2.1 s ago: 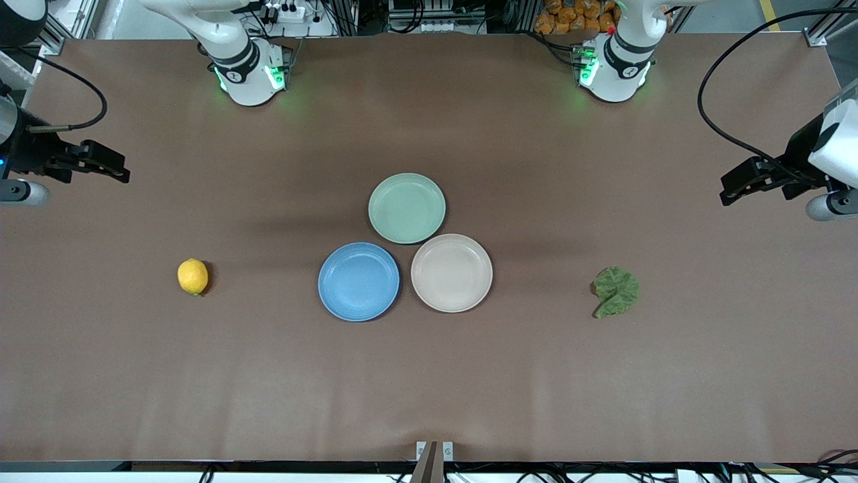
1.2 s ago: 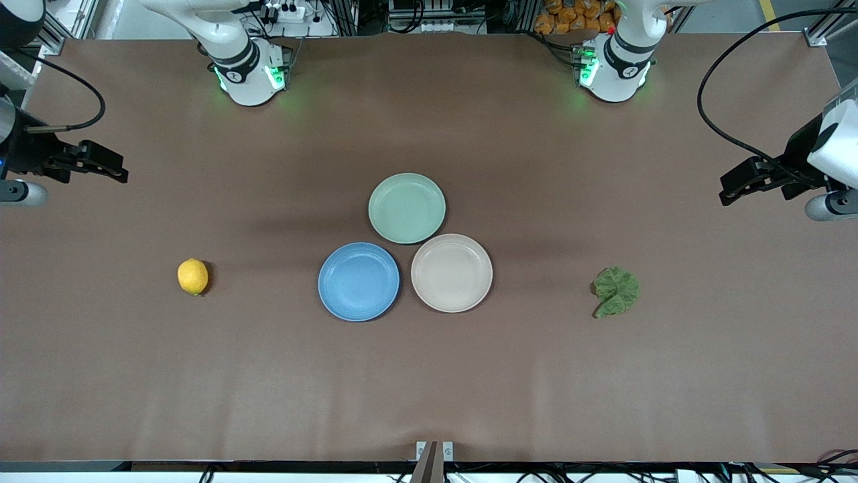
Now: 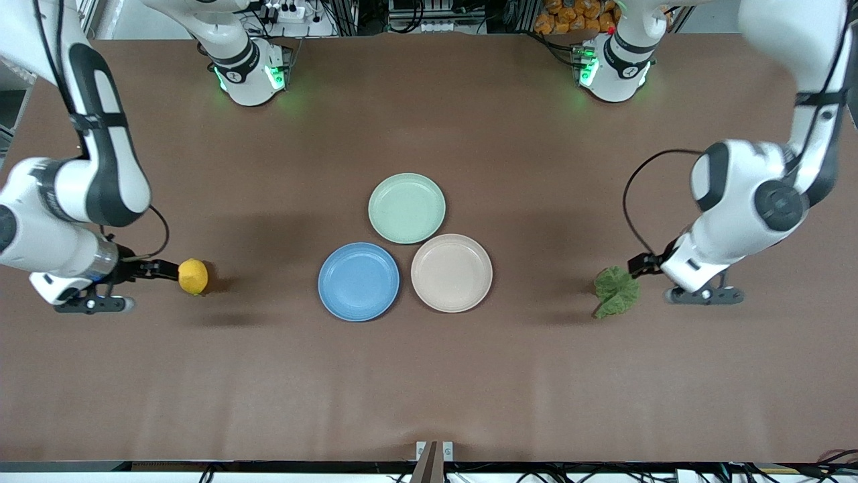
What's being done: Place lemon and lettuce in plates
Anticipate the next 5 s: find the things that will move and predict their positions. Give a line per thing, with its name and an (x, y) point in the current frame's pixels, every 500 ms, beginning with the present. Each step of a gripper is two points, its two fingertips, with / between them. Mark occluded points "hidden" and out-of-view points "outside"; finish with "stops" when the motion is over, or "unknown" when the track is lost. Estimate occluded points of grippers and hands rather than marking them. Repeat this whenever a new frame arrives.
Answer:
yellow lemon: (193, 276) (193, 276) (193, 276) (193, 277) (202, 282) (252, 291) (315, 287) (348, 286) stops
green lettuce leaf: (615, 291) (615, 291) (616, 292) (623, 294) (629, 289) (623, 282) (617, 278) (604, 274) (593, 267) (581, 262) (564, 258)
robot's left gripper: (635, 276)/(675, 276) (608, 302)/(642, 304) (607, 308)/(620, 309) (620, 315)/(623, 315) (632, 306)/(634, 307) (623, 300)/(626, 300) (616, 296)/(618, 296) (601, 292)/(603, 292) (589, 286)/(591, 286) (575, 282)/(577, 282) (557, 275)/(559, 275)
robot's right gripper: (136, 278)/(175, 277) (171, 283)/(207, 281) (177, 282)/(212, 279) (184, 279)/(209, 277) (181, 283)/(205, 281) (241, 293)/(265, 293) (309, 289)/(333, 291) (341, 285)/(362, 288) (337, 283)/(368, 287) (275, 293)/(311, 300) (146, 274)/(187, 283)

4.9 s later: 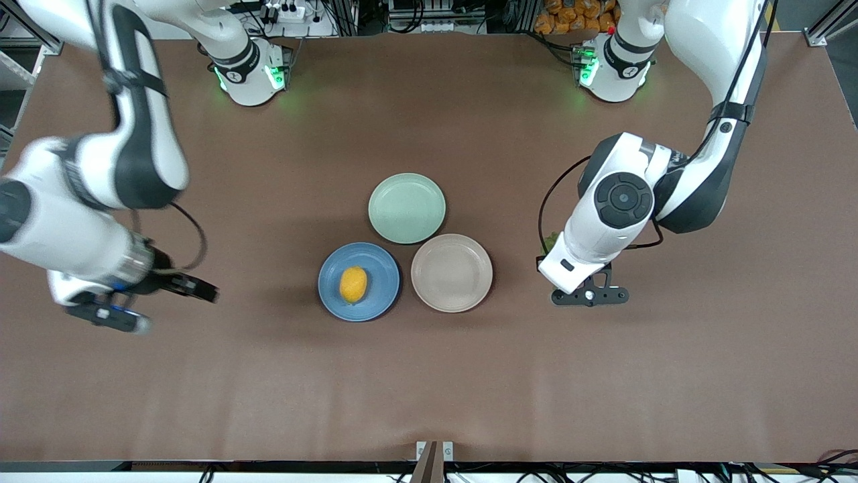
green lettuce leaf: (564, 258) hidden hidden hidden hidden hidden hidden hidden (453, 264) stops
robot's left gripper: (560, 276)/(562, 276) (546, 270)/(549, 270) (523, 262)/(525, 262) (497, 257)/(499, 256) (465, 264)/(466, 263) (454, 270)/(461, 269) (440, 277)/(475, 272) (477, 278)/(519, 268) (525, 271)/(572, 264) (600, 253)/(652, 246) (669, 228)/(727, 220)
robot's right gripper: (170, 284)/(210, 296) (77, 222)/(127, 227) (60, 188)/(112, 190) (78, 188)/(132, 188) (76, 183)/(130, 183) (78, 183)/(132, 183) (84, 184)/(138, 183) stops

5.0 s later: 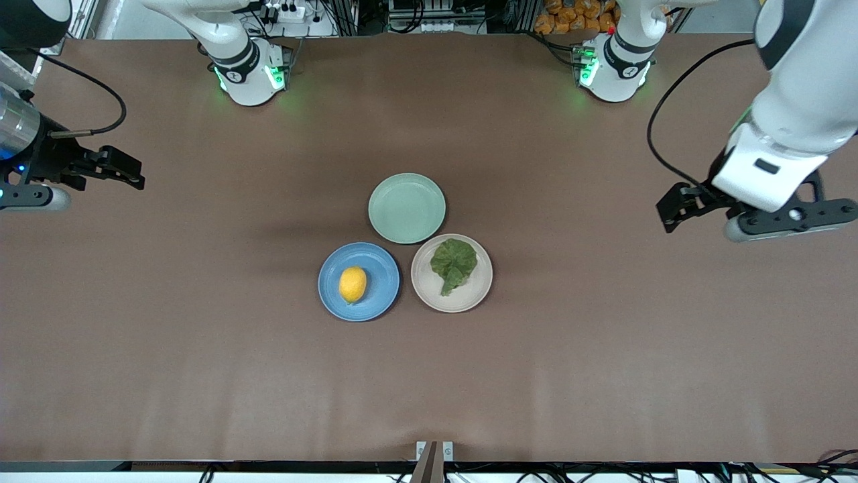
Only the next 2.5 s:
robot's left gripper: (669, 229)/(727, 220) (693, 220)/(752, 212) (700, 209)/(758, 205) (715, 193)/(773, 188) stops

